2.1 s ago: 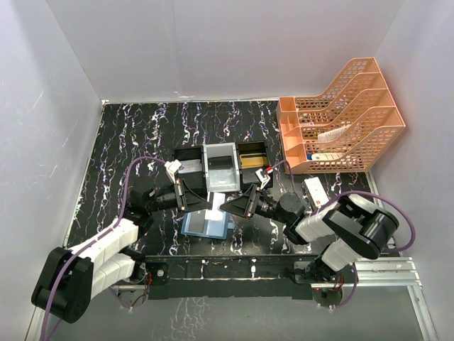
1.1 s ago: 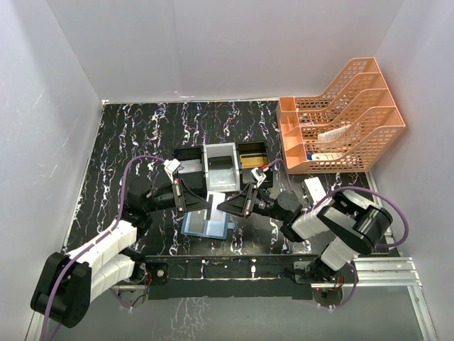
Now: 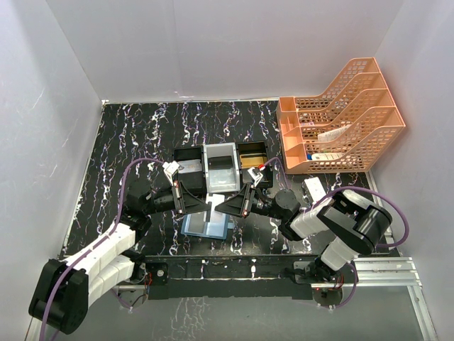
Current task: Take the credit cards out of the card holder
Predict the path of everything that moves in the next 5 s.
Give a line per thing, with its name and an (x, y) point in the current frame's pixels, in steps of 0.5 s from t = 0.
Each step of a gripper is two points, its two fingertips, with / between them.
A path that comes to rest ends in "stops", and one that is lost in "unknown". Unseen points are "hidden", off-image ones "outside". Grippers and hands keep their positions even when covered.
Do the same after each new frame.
white card with black stripe: (214, 208) (214, 209) (214, 209) (214, 205) (215, 205) (223, 189) (225, 178) (214, 166) (193, 163) hidden hidden
robot's left gripper: (209, 207)/(209, 207) (209, 208)/(209, 208) (208, 208)/(209, 208) (209, 206)/(209, 206) (209, 206)/(209, 206) (183, 190)/(198, 187) (146, 182)/(168, 174) (137, 186)/(159, 176) (128, 188)/(150, 176) stops
robot's right gripper: (216, 208)/(216, 208) (215, 209)/(215, 209) (215, 208)/(215, 208) (214, 205)/(214, 205) (214, 205)/(214, 205) (222, 189)/(222, 189) (224, 176)/(224, 176) (211, 167)/(211, 167) (187, 157)/(187, 157) stops

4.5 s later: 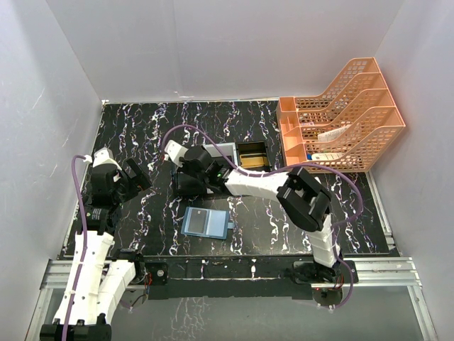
robot's left gripper: (126, 188)/(148, 176) (126, 188)/(148, 176) (126, 188)/(148, 176) (125, 188)/(147, 176) (125, 188)/(147, 176) (124, 188)/(146, 176) (125, 188)/(147, 176) (134, 186)/(155, 176) (152, 187)/(171, 180) stops
robot's right gripper: (188, 160)/(188, 160) (186, 159)/(186, 159) (187, 160)/(187, 160) (186, 162)/(187, 161) (185, 166)/(186, 161) (184, 169)/(187, 162) (181, 164)/(188, 153) (197, 174)/(207, 171) (200, 205)/(211, 204) (197, 210)/(208, 209) (197, 212)/(208, 211)

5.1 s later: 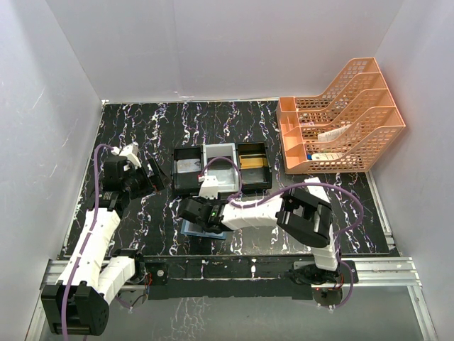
blue card holder: (206, 223) (203, 222) (202, 222) (203, 222) (203, 222) (202, 222) (204, 222) (209, 220) (213, 220) (217, 222) (219, 224)
black card: (198, 221) (195, 221) (194, 222) (194, 222) (194, 222) (194, 222) (196, 222) (205, 219) (211, 222) (213, 228) (215, 229)
robot's left gripper: (151, 187)/(170, 180) (169, 204)/(182, 194) (179, 214)/(189, 206) (184, 215)/(191, 210) (186, 213)/(192, 208) (187, 211)/(193, 207) (189, 211)/(193, 209) (196, 214)/(198, 212) (196, 212)/(198, 210) (187, 208)/(192, 205) (175, 206)/(180, 202)
robot's right gripper: (198, 211)/(208, 211) (202, 210)/(203, 210) (203, 210)/(203, 210) (203, 210)/(203, 210) (202, 210)/(202, 210) (202, 210)/(202, 210) (202, 210)/(202, 210) (203, 208)/(203, 208) (202, 211)/(202, 211) (203, 212)/(210, 211) (204, 225)/(216, 213)

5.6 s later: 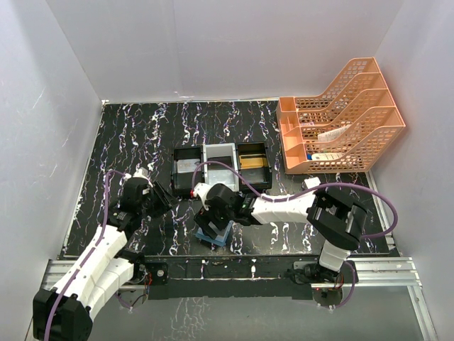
robot's left gripper: (174, 205)/(179, 202) (175, 206)/(180, 202) (176, 206)/(181, 203) (175, 205)/(181, 202) (182, 205)/(186, 202) (187, 213)/(190, 210) (197, 224)/(200, 221) (199, 227)/(203, 224) (191, 224)/(196, 220) (198, 224)/(204, 220) (206, 226)/(210, 223)
robot's right gripper: (204, 232)/(214, 217) (204, 228)/(211, 220) (199, 232)/(211, 219) (200, 229)/(209, 219) (200, 223)/(209, 216) (199, 214)/(209, 215) stops

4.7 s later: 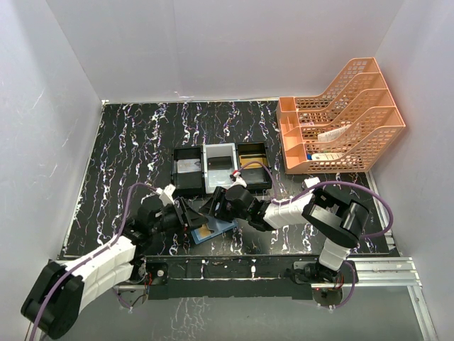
black card: (213, 222) (214, 223) (218, 223) (221, 222) (222, 222) (222, 222) (222, 222) (220, 219) stops
robot's left gripper: (203, 224)/(208, 221) (207, 224)/(210, 222) (210, 220)/(213, 217) (222, 218)/(230, 215) (212, 218)/(220, 215) (212, 221)/(218, 219) (213, 221)/(217, 219) (215, 221)/(215, 221) (212, 223)/(212, 223) (211, 222)/(211, 222) (213, 222)/(215, 221)
robot's right gripper: (201, 211)/(210, 214) (200, 212)/(210, 215) (208, 204)/(222, 207) (233, 203)/(243, 207) (223, 209)/(226, 209) (224, 213)/(226, 214) (223, 213)/(225, 213) (224, 213)/(226, 213) (227, 213)/(229, 214) (222, 213)/(225, 214) (219, 215)/(221, 216)

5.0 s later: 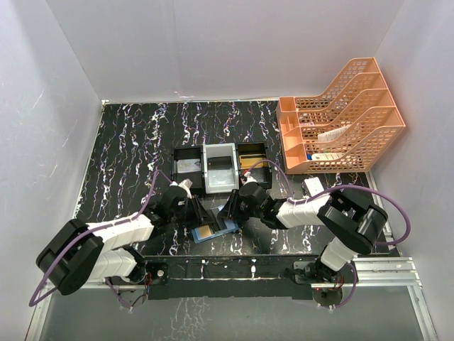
black card: (217, 220) (216, 220) (215, 220) (215, 220) (210, 219) (205, 212) (210, 211) (215, 208) stops
robot's left gripper: (213, 222)/(215, 221) (214, 221)/(214, 221) (213, 221)/(213, 221) (213, 221)/(214, 221) (208, 220)/(208, 220) (203, 214)/(203, 214) (208, 212)/(208, 212) (213, 210)/(213, 210) (212, 210)/(212, 210) stops
robot's right gripper: (219, 215)/(221, 216) (220, 215)/(223, 216) (217, 217)/(220, 217) (218, 215)/(222, 215) (220, 215)/(225, 216) (217, 209)/(228, 211) (222, 211)/(231, 212) (226, 209)/(235, 209) (225, 211)/(234, 211) (223, 216)/(232, 216) (221, 215)/(229, 215)

